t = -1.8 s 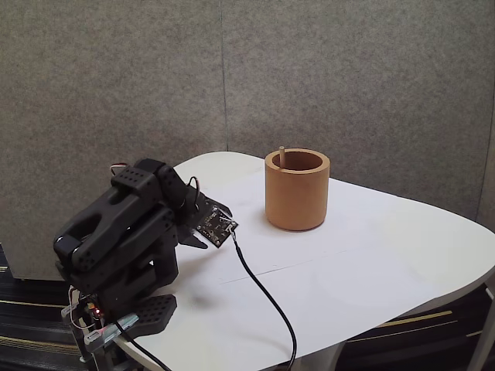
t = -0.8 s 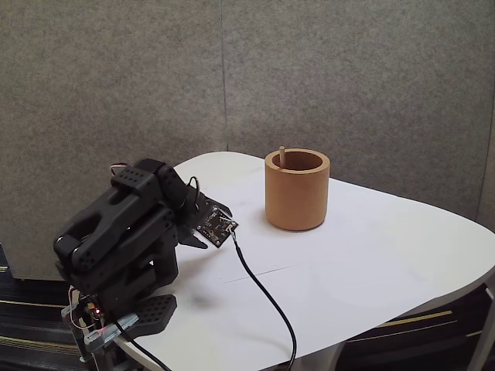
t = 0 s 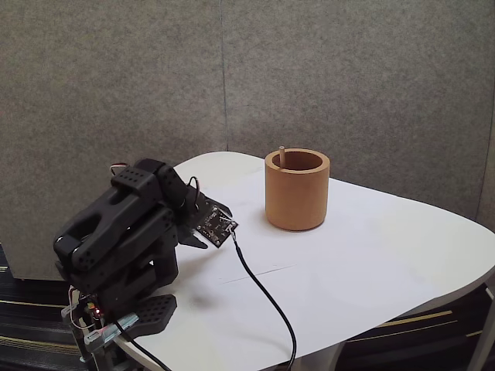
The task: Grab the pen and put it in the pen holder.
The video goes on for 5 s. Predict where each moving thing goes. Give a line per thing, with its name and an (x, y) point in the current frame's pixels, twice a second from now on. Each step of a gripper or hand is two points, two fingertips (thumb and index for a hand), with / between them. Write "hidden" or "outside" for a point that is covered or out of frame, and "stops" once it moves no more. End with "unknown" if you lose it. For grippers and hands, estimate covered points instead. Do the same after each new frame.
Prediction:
wooden pen: (284, 185) (284, 185) hidden hidden hidden hidden hidden hidden (186, 224) stops
human hand: outside (197, 87)/(208, 68) (202, 142)/(214, 133) (207, 198)/(219, 198) outside outside outside outside outside outside outside
gripper: (198, 258)/(223, 263) (198, 258)/(223, 263) (198, 258)/(223, 263) (198, 258)/(223, 263) (198, 258)/(223, 263) (198, 258)/(223, 263) (198, 258)/(223, 263) (198, 258)/(222, 263) (212, 198)/(237, 200) (224, 132)/(250, 131) (163, 197)/(191, 195)

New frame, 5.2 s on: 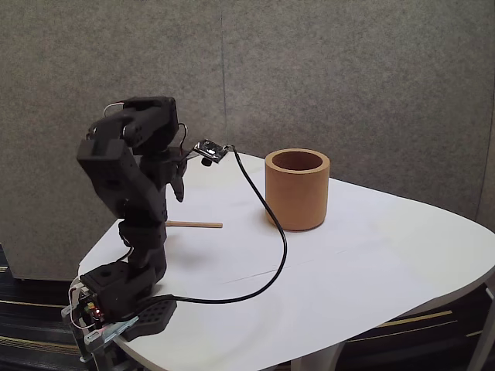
wooden pen: (186, 224) (186, 224) (186, 224) (186, 224) (186, 224) (186, 224) (186, 224) (186, 224) (182, 227) (189, 212) (199, 155)
gripper: (163, 220)/(190, 218) (170, 216)/(196, 214) (170, 229)/(195, 228) (167, 233)/(192, 232) (168, 233)/(193, 233) (168, 234)/(193, 233) (170, 232)/(186, 231) (170, 230)/(187, 229) (169, 229)/(169, 229) (177, 219)/(178, 219) (190, 158)/(190, 158)

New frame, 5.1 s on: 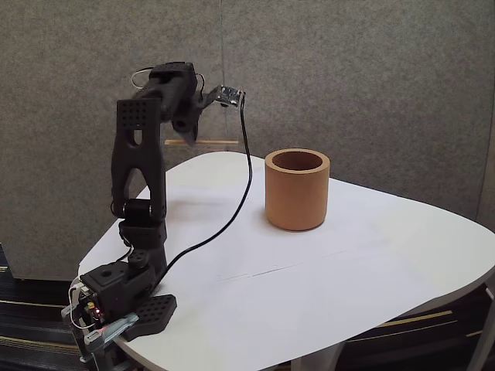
wooden pen: (201, 142) (245, 109) (271, 100) (307, 76) (304, 103) (299, 131) (291, 152) (288, 163) (292, 177) (295, 181) (295, 181)
gripper: (192, 146)/(192, 146) (240, 111)/(240, 111) (256, 111)/(256, 111) (297, 83)/(297, 83) (298, 112)/(298, 112) (298, 139)/(298, 138) (284, 166)/(284, 165) (283, 166)/(283, 166) (284, 159)/(289, 142) (289, 96)/(290, 79) (262, 62)/(270, 46)

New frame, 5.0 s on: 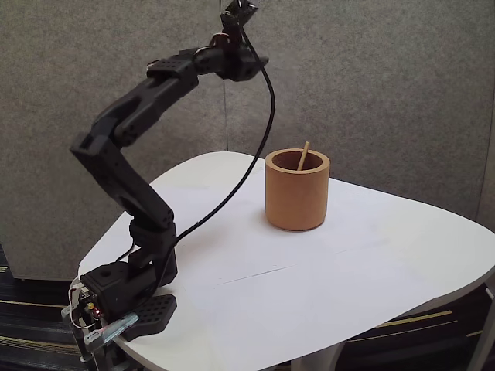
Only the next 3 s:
gripper: (262, 62)/(270, 46) (232, 141)/(249, 133) (210, 225)/(228, 222) (199, 257)/(217, 257) stops

